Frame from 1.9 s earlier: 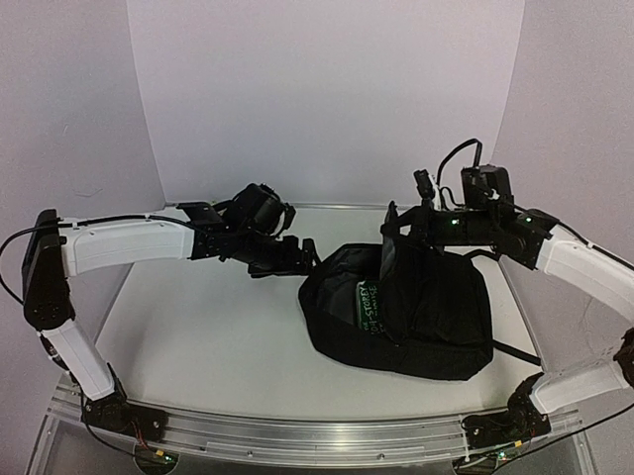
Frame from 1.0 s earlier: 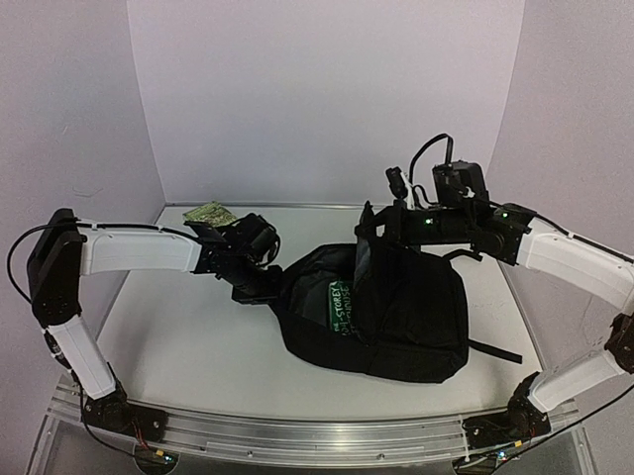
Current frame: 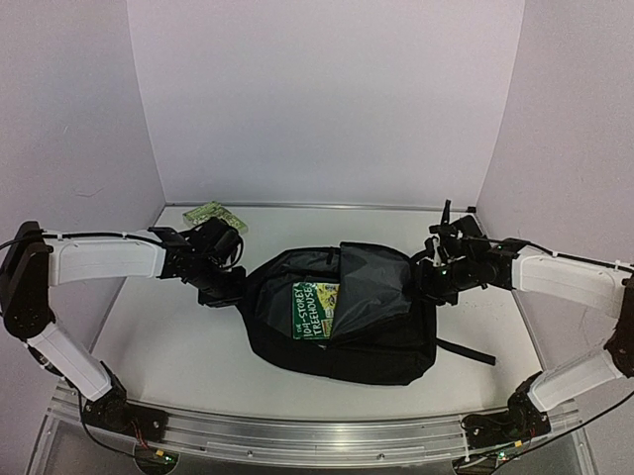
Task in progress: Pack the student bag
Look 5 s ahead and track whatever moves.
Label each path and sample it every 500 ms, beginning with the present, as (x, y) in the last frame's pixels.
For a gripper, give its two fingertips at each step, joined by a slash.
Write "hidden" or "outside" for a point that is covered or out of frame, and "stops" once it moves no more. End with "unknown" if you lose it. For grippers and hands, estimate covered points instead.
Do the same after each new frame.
light green 65-Storey Treehouse book: (215, 224) (215, 224) (215, 224) (215, 224) (215, 223) (217, 222) (217, 230) (216, 237) stops
left gripper: (247, 295)/(243, 300) (237, 250)/(224, 259) (216, 232)/(198, 251) (213, 233)/(199, 252) (216, 237)/(206, 249) (212, 239)/(207, 246) (207, 252)/(202, 258) (202, 268)/(193, 279) (204, 267)/(193, 282) (210, 255)/(198, 272) (216, 244)/(204, 262)
right gripper: (408, 285)/(410, 292) (415, 240)/(418, 245) (416, 221)/(420, 226) (417, 221)/(421, 226) (418, 220)/(422, 225) (419, 219)/(423, 224) (414, 217)/(418, 222) (395, 216)/(397, 221) (387, 215)/(389, 220) stops

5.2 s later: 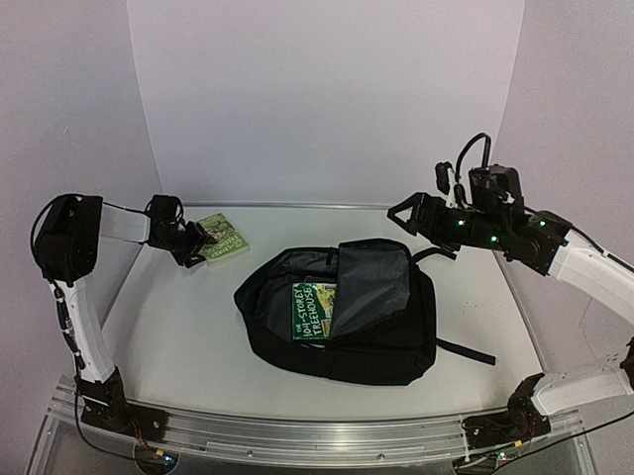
light green 65-Storey Treehouse book: (218, 239) (221, 235) (224, 231) (225, 229) (225, 229) (225, 229) (227, 229) (240, 231) (250, 234) stops
left gripper: (217, 241)/(205, 259) (217, 244)/(209, 255) (217, 246)/(213, 250) (214, 247)/(210, 251) (200, 247)/(194, 253) (200, 208)/(185, 222) (210, 212)/(199, 222) (221, 227)/(210, 236) (228, 232)/(216, 240) (223, 209)/(207, 220) (229, 223)/(213, 235)
right gripper: (387, 212)/(389, 217) (387, 212)/(389, 217) (386, 213)/(388, 218) (371, 219)/(373, 224) (340, 217)/(343, 222) (296, 214)/(298, 219) (287, 234)/(290, 238) (277, 232)/(280, 238) (271, 231)/(274, 236) (278, 231)/(282, 237) (267, 242)/(274, 249)

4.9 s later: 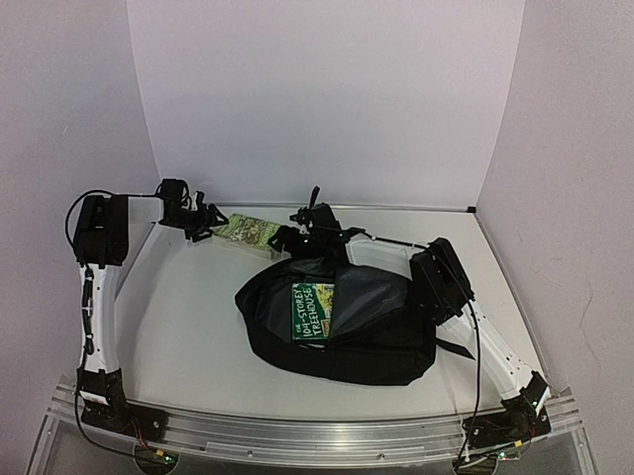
dark green 104-Storey Treehouse book: (330, 311) (330, 311) (330, 311) (330, 312) (329, 318) (329, 324) stops
light green 65-Storey Treehouse book: (249, 235) (247, 238) (246, 241) (243, 252) (233, 271) (224, 288) (223, 288) (222, 289) (218, 287) (212, 282) (210, 278)
left gripper: (229, 222)/(213, 234) (228, 229)/(212, 240) (226, 236)/(211, 247) (225, 247)/(211, 258) (220, 258)/(208, 265) (218, 273)/(209, 278) (233, 296)/(226, 307) (237, 293)/(230, 305) (236, 291)/(229, 303) (231, 290)/(223, 300) (231, 292)/(223, 301)
right gripper: (267, 241)/(274, 249) (266, 242)/(274, 250) (264, 243)/(273, 250) (262, 245)/(269, 251) (255, 231)/(259, 236) (252, 215)/(255, 220) (278, 200)/(280, 205) (290, 202)/(292, 207) (299, 199)/(301, 205) (304, 194)/(306, 200) (309, 191)/(311, 196)

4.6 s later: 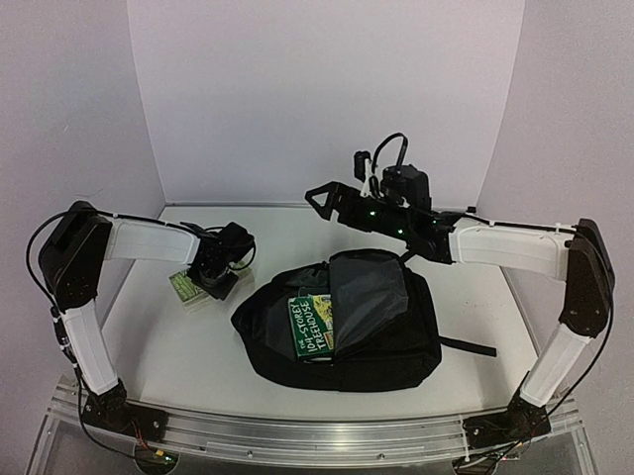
light green 65-Storey Treehouse book: (211, 281) (210, 278) (209, 274) (209, 274) (209, 274) (209, 274) (213, 275) (224, 279) stops
left gripper: (230, 290)/(222, 300) (231, 292)/(223, 301) (232, 295)/(225, 303) (215, 275)/(207, 281) (199, 257)/(191, 260) (201, 249)/(182, 259) (206, 256)/(184, 268) (219, 268)/(197, 278) (225, 272)/(206, 281) (224, 267)/(206, 275) (213, 264)/(191, 273)
right gripper: (305, 193)/(307, 199) (310, 190)/(312, 196) (314, 188)/(316, 193) (283, 208)/(290, 215) (254, 228)/(265, 237) (244, 242)/(265, 255) (243, 251)/(265, 266) (246, 258)/(267, 273) (241, 262)/(261, 276) (240, 260)/(256, 274) (239, 261)/(254, 274)

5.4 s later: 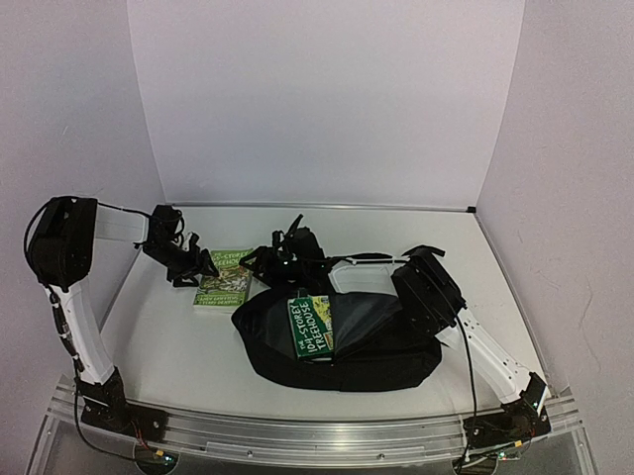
light green 65-Storey Treehouse book: (225, 280) (229, 278) (229, 279) (229, 280) (227, 235) (228, 206) (241, 224) (265, 256) (290, 282) (293, 293) (297, 259)
left gripper: (219, 275)/(199, 285) (221, 279)/(203, 286) (222, 272)/(203, 280) (224, 263)/(201, 273) (214, 232)/(193, 249) (209, 212)/(192, 230) (222, 219)/(214, 228) (247, 246)/(242, 251) (274, 265)/(269, 269) (275, 273)/(270, 276) (265, 236)/(260, 241)
right gripper: (239, 262)/(254, 275) (242, 261)/(256, 273) (243, 265)/(253, 274) (243, 268)/(249, 274) (244, 221)/(248, 226) (247, 189)/(250, 194) (262, 200)/(264, 204) (291, 193)/(293, 198) (310, 243)/(314, 248) (308, 256)/(312, 260) (322, 231)/(326, 235)

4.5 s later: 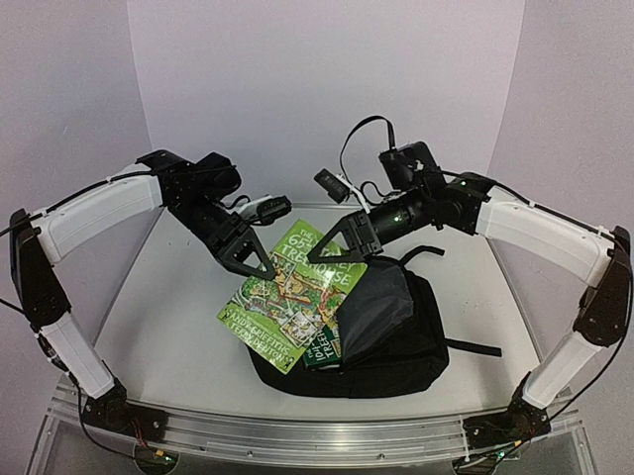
black backpack: (347, 332) (347, 332) (347, 332) (347, 332) (347, 332) (347, 332) (347, 332) (347, 331) (355, 326) (371, 321) (388, 319)
dark green 104-Storey Treehouse book: (335, 332) (335, 332) (335, 332) (335, 332) (335, 332) (335, 332) (335, 332) (335, 332) (342, 330) (359, 328) (380, 324)
light green 65-Storey Treehouse book: (292, 295) (297, 261) (302, 228) (296, 204) (289, 215) (279, 248) (277, 270) (281, 287) (292, 298) (316, 299) (353, 296)
left gripper: (275, 275)/(270, 278) (266, 239)/(261, 243) (256, 202)/(251, 209) (250, 192)/(246, 198) (254, 206)/(249, 211) (251, 238)/(246, 243) (252, 259)/(246, 265) (257, 274)/(251, 280) (269, 285)/(263, 290) (295, 286)/(289, 291) (335, 283)/(329, 288)
right gripper: (307, 257)/(311, 261) (321, 233)/(325, 237) (335, 208)/(338, 213) (334, 190)/(337, 195) (339, 196)/(343, 201) (380, 207)/(387, 216) (396, 257)/(407, 268) (394, 285)/(401, 292) (394, 269)/(398, 274) (394, 249)/(397, 254) (391, 243)/(394, 248)

